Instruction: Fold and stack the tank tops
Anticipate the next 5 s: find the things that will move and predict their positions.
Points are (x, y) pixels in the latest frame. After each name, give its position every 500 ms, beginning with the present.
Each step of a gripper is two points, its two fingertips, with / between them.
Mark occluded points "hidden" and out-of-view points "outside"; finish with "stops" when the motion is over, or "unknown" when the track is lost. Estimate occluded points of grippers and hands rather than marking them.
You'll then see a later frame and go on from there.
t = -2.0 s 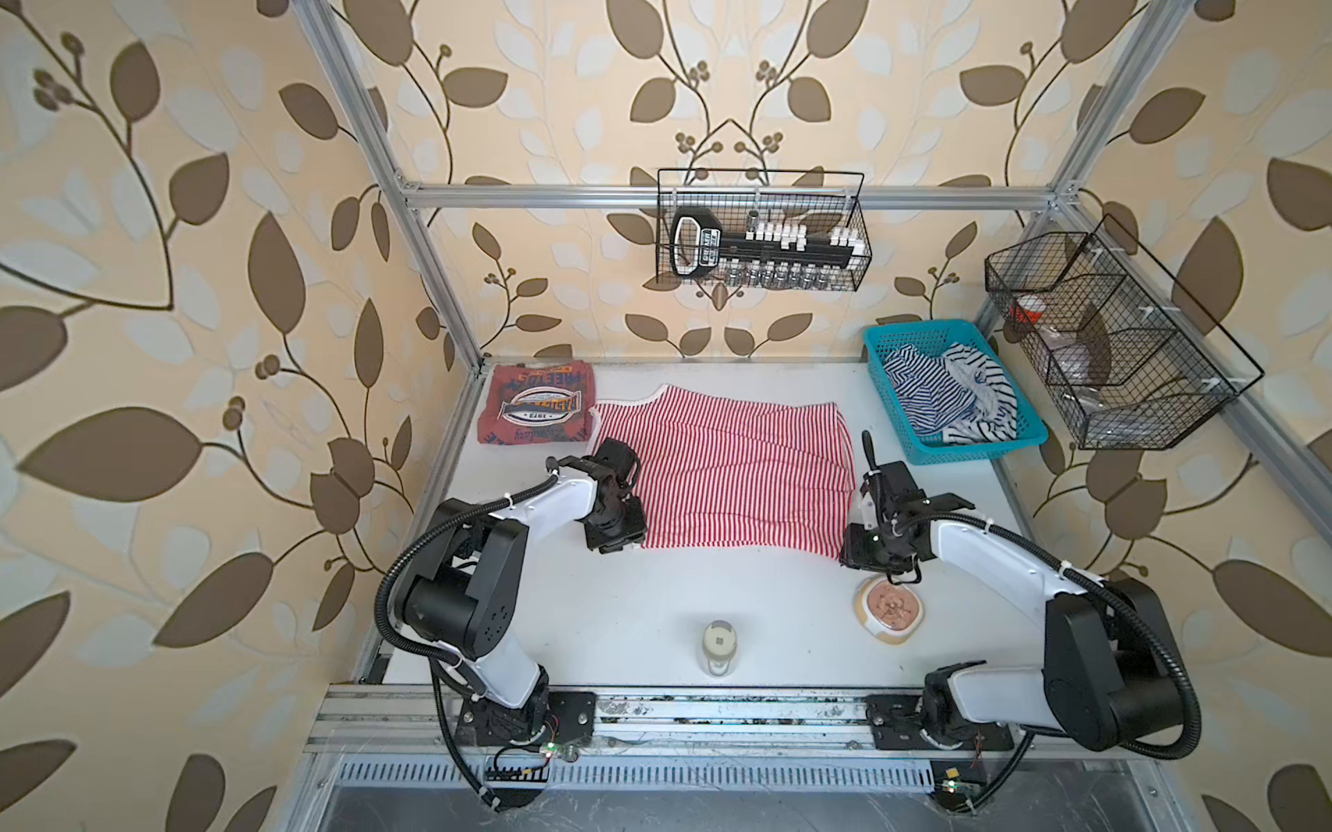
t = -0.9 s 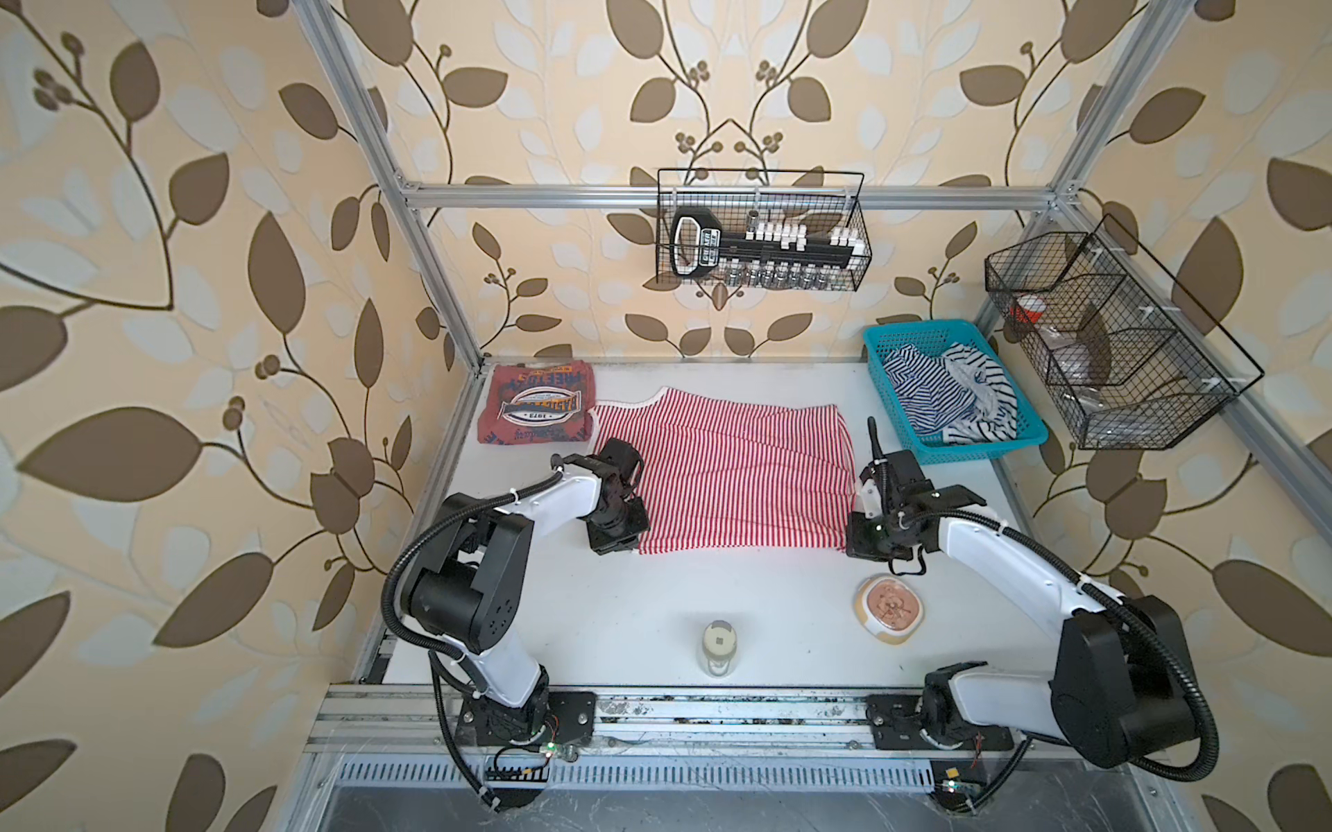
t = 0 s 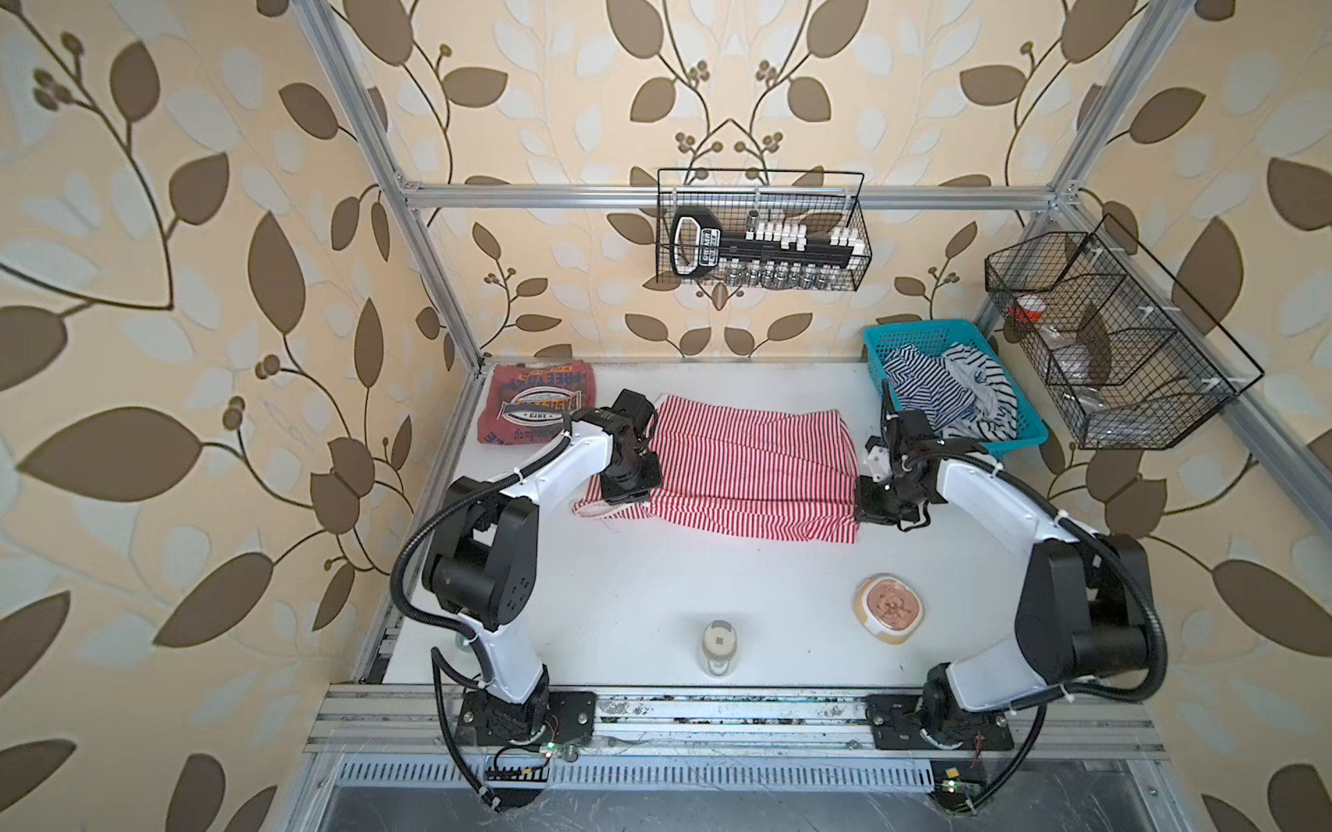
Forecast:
robot's left gripper: (645, 498)/(646, 498) (658, 477)/(658, 477) (648, 475)/(659, 473) (650, 464)/(659, 461) (650, 487)/(659, 484) (649, 489)/(660, 485) (636, 492)/(654, 486) (629, 510)/(635, 507) (614, 517)/(622, 514) (605, 540)/(614, 537) (621, 434)/(640, 428)
robot's right gripper: (856, 518)/(857, 518) (849, 486)/(852, 487) (850, 482)/(867, 486) (846, 521)/(863, 526) (843, 528)/(846, 529) (864, 527)/(864, 527) (869, 526)/(885, 530) (825, 502)/(825, 503) (831, 508)/(832, 509) (831, 509)/(835, 509) (837, 450)/(851, 453)

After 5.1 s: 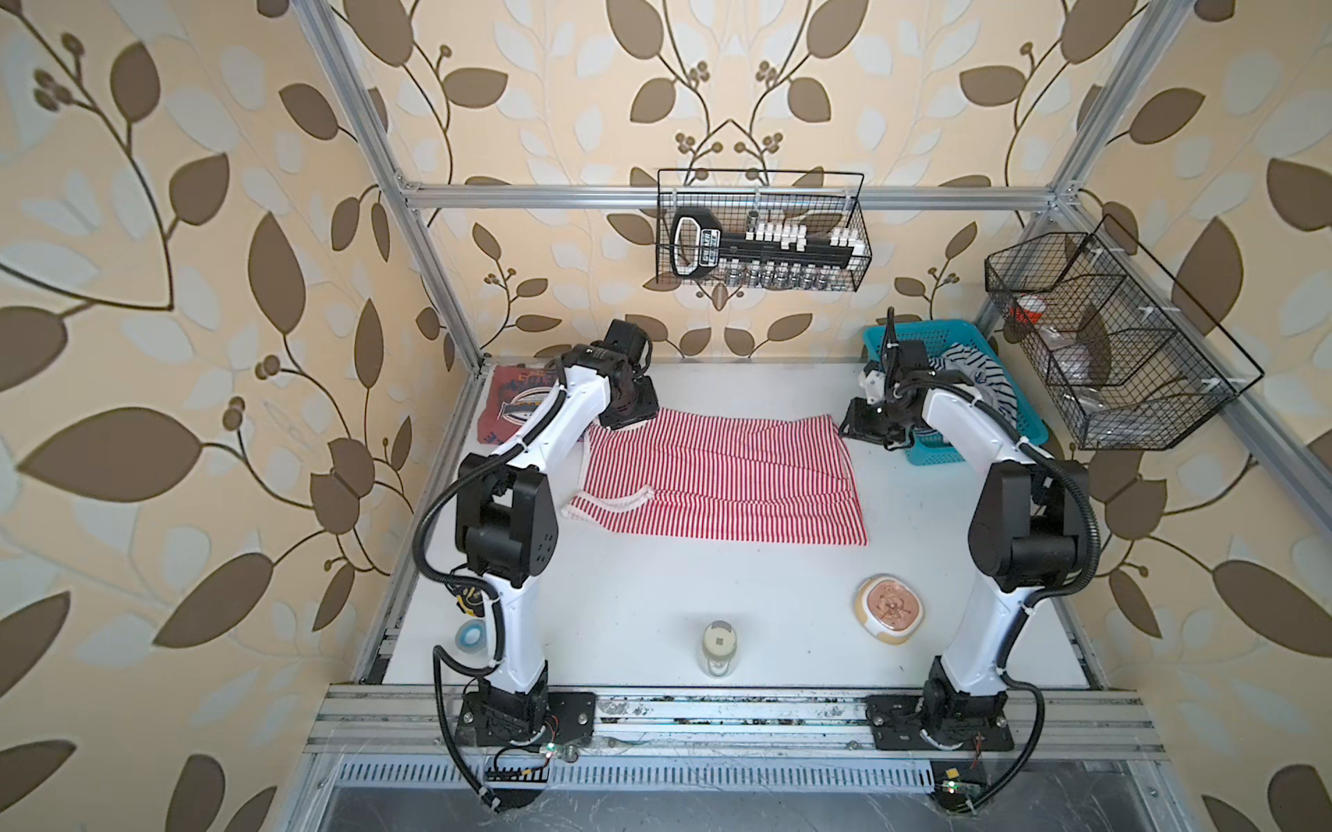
robot's left gripper: (628, 420)/(647, 414) (643, 416)/(660, 409) (646, 407)/(663, 399) (653, 407)/(661, 403) (657, 404)/(658, 404) (659, 403)/(660, 403) (659, 403)/(660, 403) (656, 402)/(656, 402) (649, 420)/(649, 420) (643, 459)/(643, 458) (634, 474)/(645, 468)
robot's right gripper: (839, 433)/(855, 437) (825, 420)/(841, 425) (823, 412)/(836, 417) (827, 417)/(832, 419) (823, 413)/(830, 416) (826, 409)/(826, 410) (832, 418)/(833, 418) (839, 430)/(839, 430) (847, 450)/(848, 450) (850, 481)/(851, 481) (854, 494)/(862, 497)

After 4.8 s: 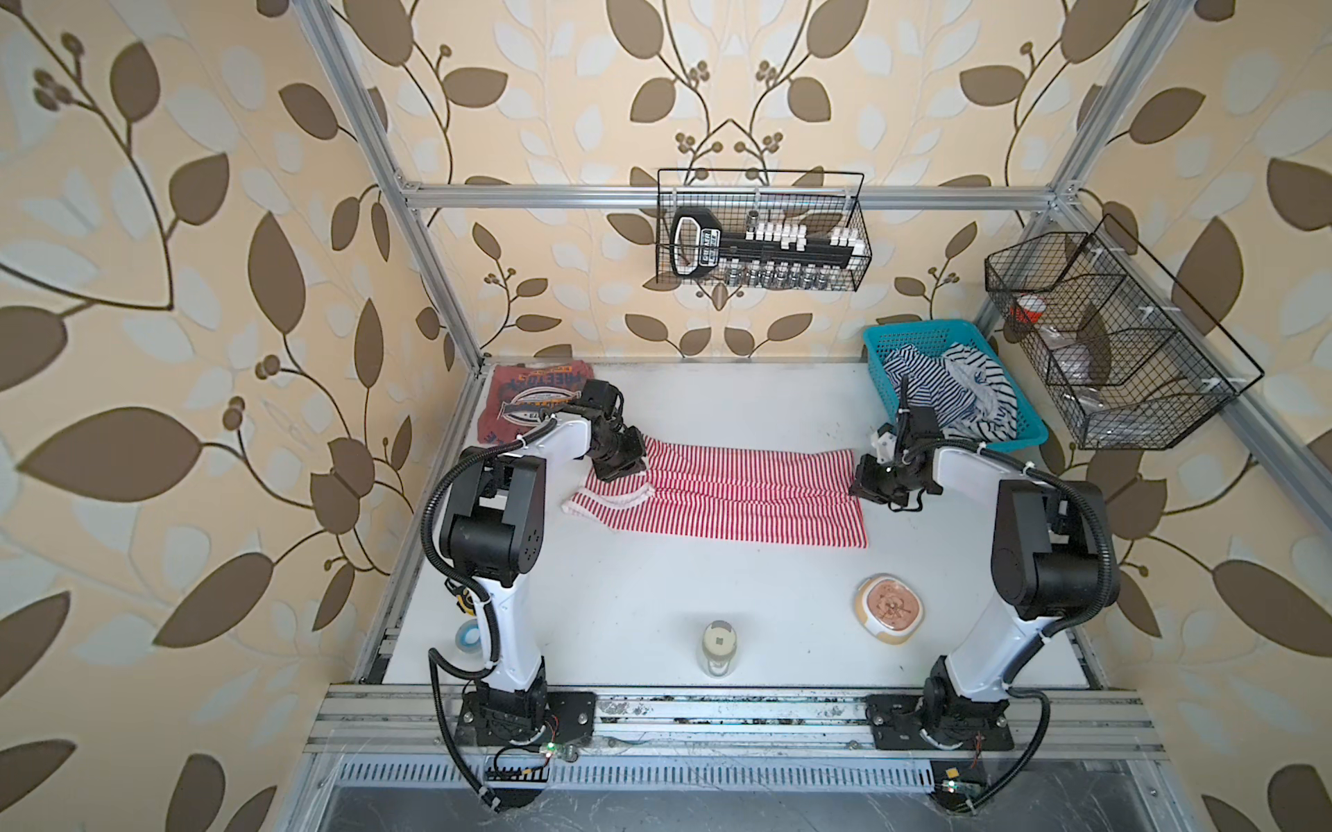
robot's left gripper: (642, 466)/(642, 466) (629, 468)/(644, 460) (650, 440)/(650, 440) (659, 428)/(659, 428) (692, 393)/(692, 393) (714, 375)/(714, 375) (730, 376)/(730, 376) (721, 326)/(731, 315) (680, 453)/(680, 453) (682, 485)/(683, 485) (688, 469)/(688, 468)
robot's right gripper: (851, 491)/(851, 491) (855, 475)/(863, 478) (797, 464)/(798, 464) (805, 482)/(805, 482) (799, 508)/(799, 508) (770, 543)/(771, 543) (747, 548)/(750, 549) (756, 516)/(762, 518) (775, 529)/(776, 529) (765, 560)/(766, 560) (751, 562)/(752, 562)

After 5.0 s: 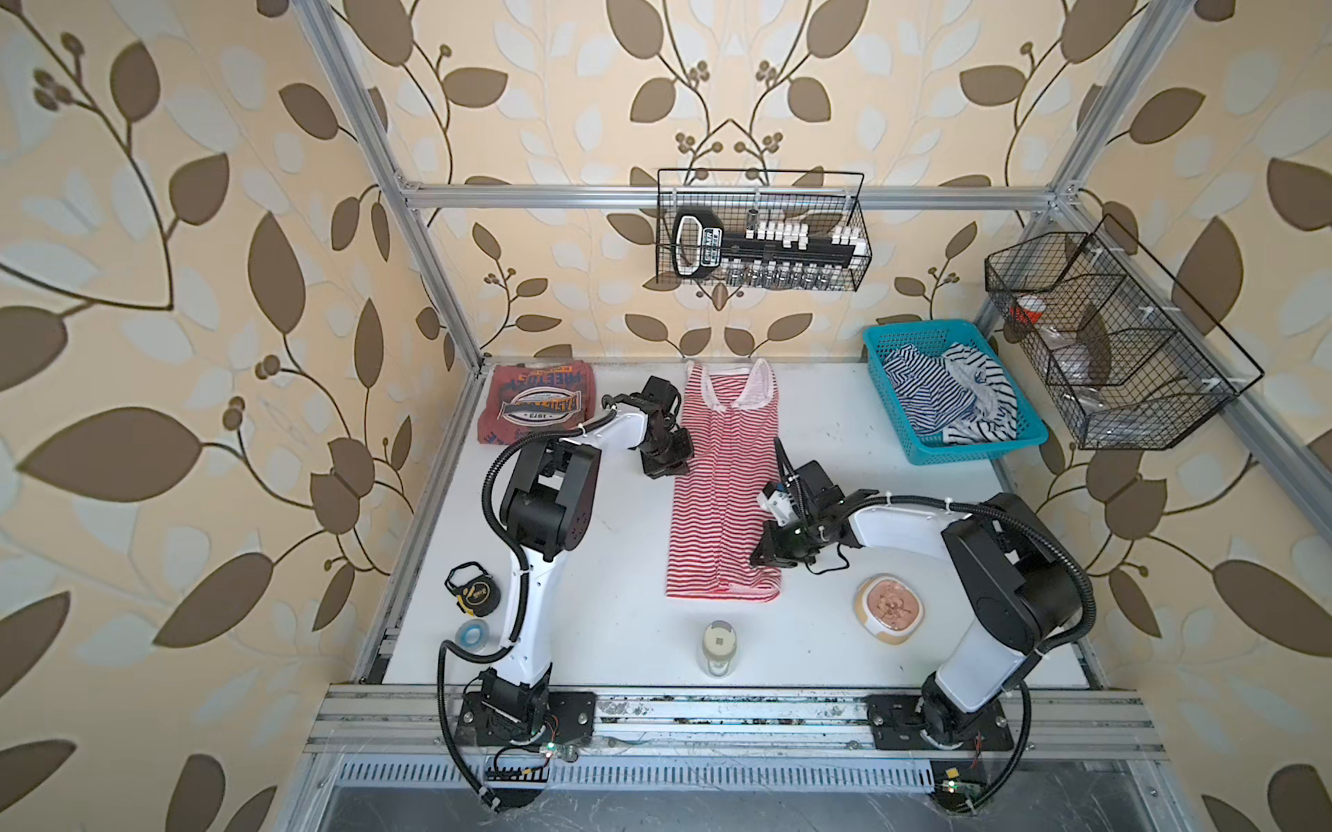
red and white striped tank top: (724, 485) (724, 485) (724, 485) (724, 485) (724, 485) (726, 474) (729, 457) (732, 441) (730, 432) stops
robot's left gripper: (687, 470)/(687, 469) (660, 452)/(673, 447) (643, 550)/(662, 544) (654, 575)/(675, 568) (667, 585)/(686, 577) (677, 594)/(678, 594) (684, 548)/(684, 548) (690, 478)/(690, 478) (690, 434)/(690, 433) (687, 415)/(688, 415) (694, 406)/(695, 406)
robot's right gripper: (752, 562)/(752, 562) (762, 544)/(778, 545) (769, 570)/(789, 575) (767, 578)/(786, 584) (770, 587)/(778, 590) (774, 592)/(775, 592) (782, 552)/(782, 553) (785, 492)/(786, 493) (782, 452)/(782, 452) (775, 434)/(775, 434) (775, 430)/(776, 431)

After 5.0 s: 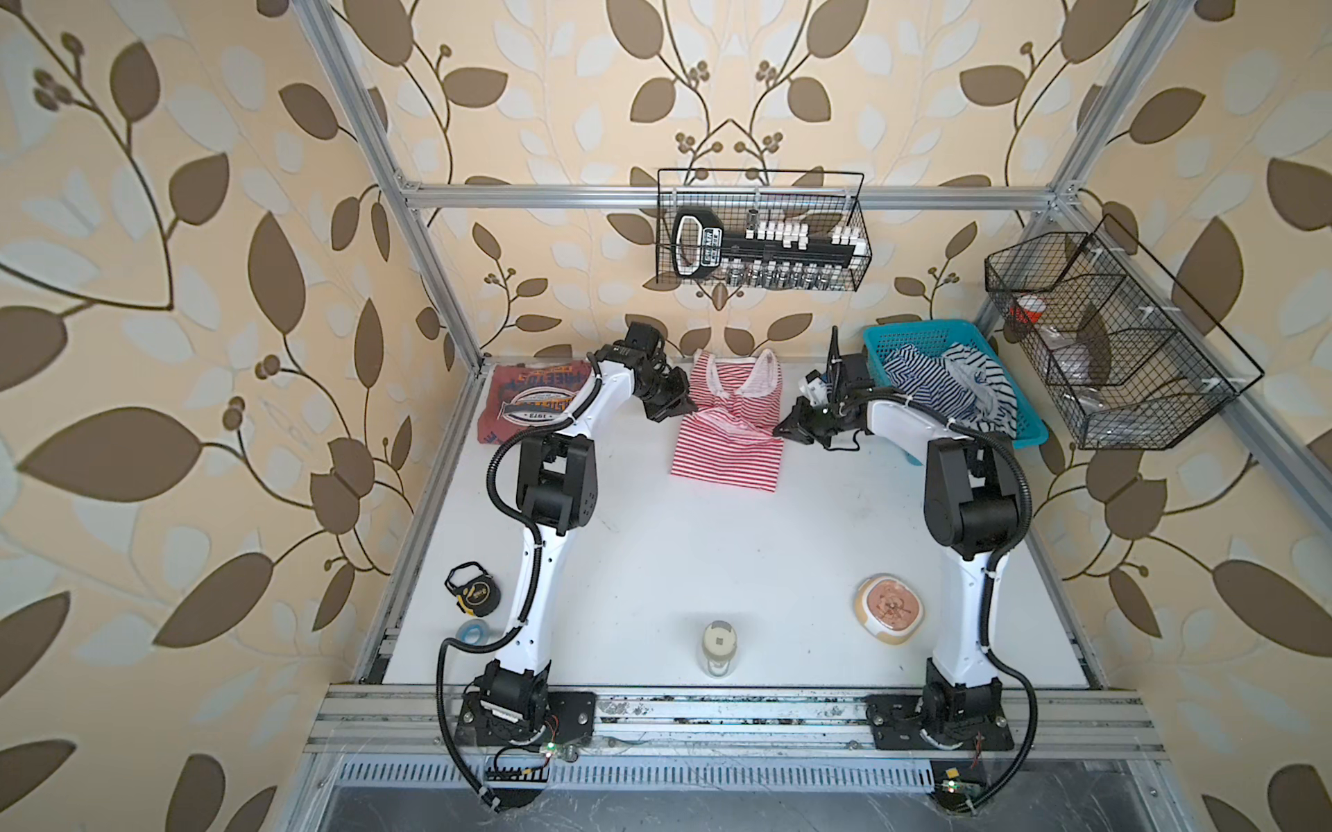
red and white striped tank top: (728, 422) (730, 419) (730, 416) (730, 416) (730, 416) (731, 417) (731, 437) (726, 483) (735, 470) (733, 478) (733, 484)
robot's left gripper: (694, 407)/(694, 407) (691, 408)/(697, 402) (685, 389)/(692, 378) (665, 419)/(673, 408) (679, 457)/(691, 448) (684, 461)/(694, 453) (690, 484)/(690, 484) (686, 544)/(687, 544) (692, 511)/(692, 511) (684, 503)/(685, 503) (688, 493)/(689, 493)
robot's right gripper: (775, 431)/(776, 432) (772, 429)/(775, 432) (774, 412)/(781, 420) (787, 424)/(797, 436) (770, 467)/(783, 477) (767, 472)/(776, 478) (776, 493)/(776, 493) (779, 546)/(780, 546) (783, 515)/(784, 515) (794, 514)/(795, 514) (798, 510)/(798, 510)

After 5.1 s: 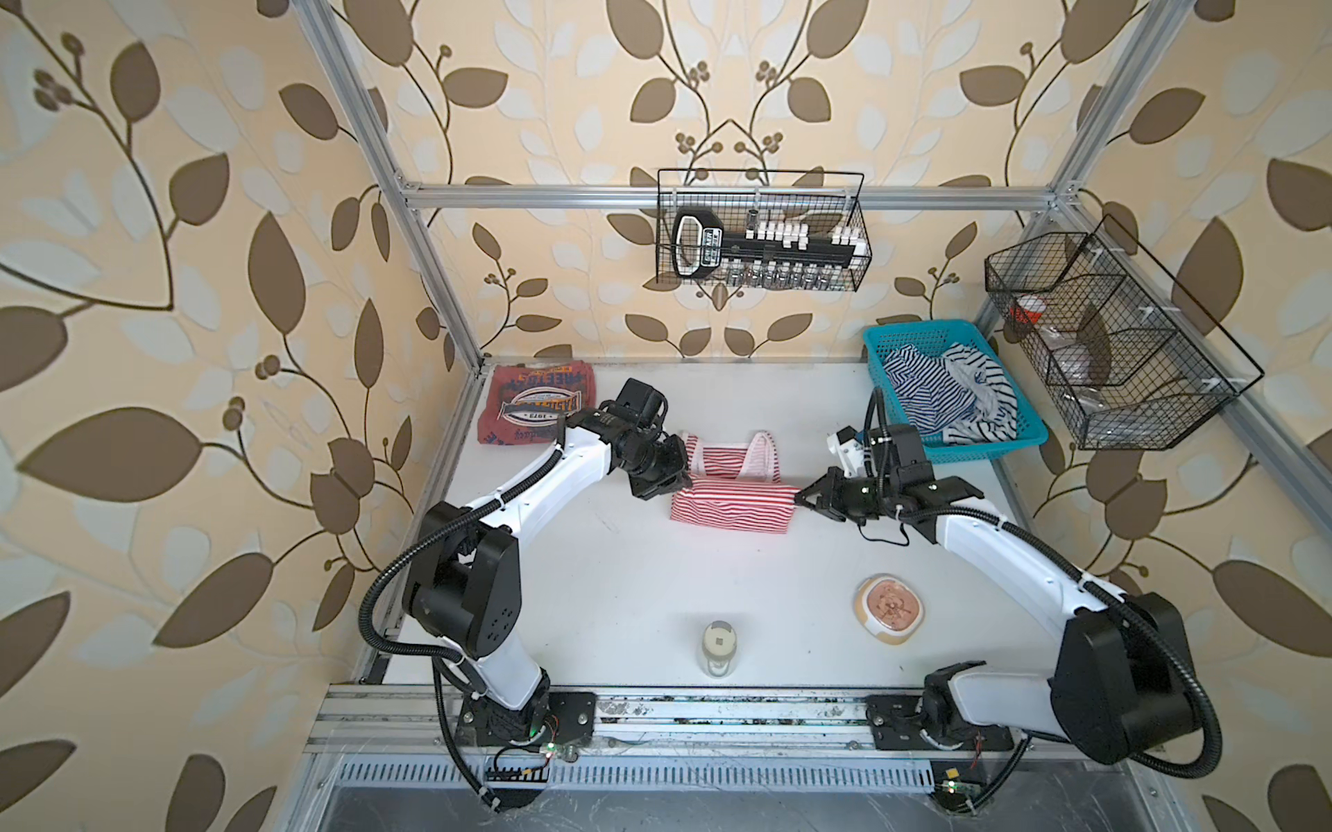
red and white striped tank top: (733, 485) (729, 479) (726, 472) (726, 472) (726, 474) (726, 470) (726, 470) (726, 472) (739, 470) (741, 470) (701, 453)
robot's left gripper: (688, 483)/(688, 483) (690, 459)/(691, 459) (677, 440)/(685, 433) (666, 424)/(677, 415) (697, 458)/(708, 450) (683, 453)/(698, 442) (657, 472)/(685, 461) (676, 475)/(704, 461) (698, 475)/(711, 469) (704, 470)/(705, 470) (642, 429)/(643, 429)
robot's right gripper: (796, 499)/(796, 499) (789, 472)/(790, 473) (778, 446)/(784, 452) (783, 427)/(790, 433) (759, 463)/(767, 470) (756, 457)/(764, 465) (777, 450)/(788, 459) (781, 479)/(794, 489) (772, 474)/(784, 484) (776, 474)/(788, 485) (801, 474)/(812, 484)

